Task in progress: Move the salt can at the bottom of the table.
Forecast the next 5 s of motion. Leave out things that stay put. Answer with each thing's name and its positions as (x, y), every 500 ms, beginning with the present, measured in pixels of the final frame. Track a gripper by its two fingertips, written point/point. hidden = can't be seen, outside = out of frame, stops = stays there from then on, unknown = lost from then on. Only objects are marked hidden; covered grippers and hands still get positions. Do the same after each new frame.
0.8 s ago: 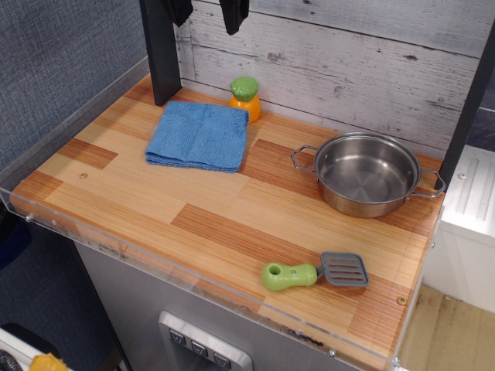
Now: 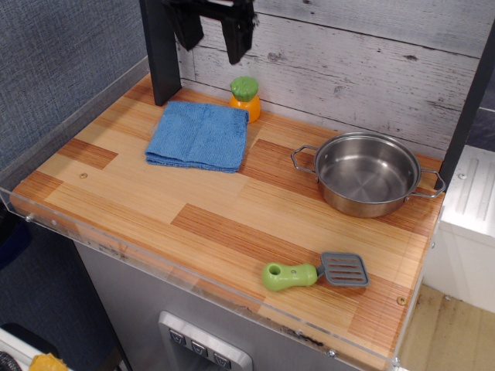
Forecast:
orange salt can with green top: (244, 100) (244, 100) (244, 100) (244, 100) (244, 100) (241, 98) (238, 97) (239, 87) (247, 70) (250, 49) (212, 85)
black robot gripper: (189, 49)/(234, 63) (202, 64)/(245, 78) (215, 79)/(255, 93) (212, 89)/(253, 103) (211, 100)/(251, 114) (212, 101)/(245, 113) (214, 103)/(240, 112) (215, 94)/(240, 102) (222, 77)/(247, 85) (220, 54)/(248, 62) (178, 87)/(205, 100)

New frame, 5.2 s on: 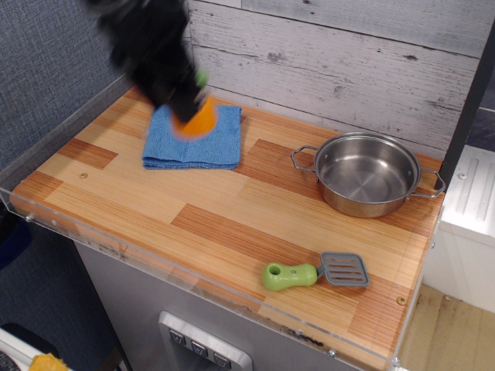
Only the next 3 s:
orange salt can with green top: (193, 105) (181, 172) (190, 196) (194, 205) (182, 210) stops
black robot gripper: (158, 107)/(184, 121) (148, 178)/(168, 195) (159, 201)/(178, 219) (162, 210)/(185, 228) (151, 211)/(183, 234) (142, 202)/(182, 232) (139, 164)/(182, 193)

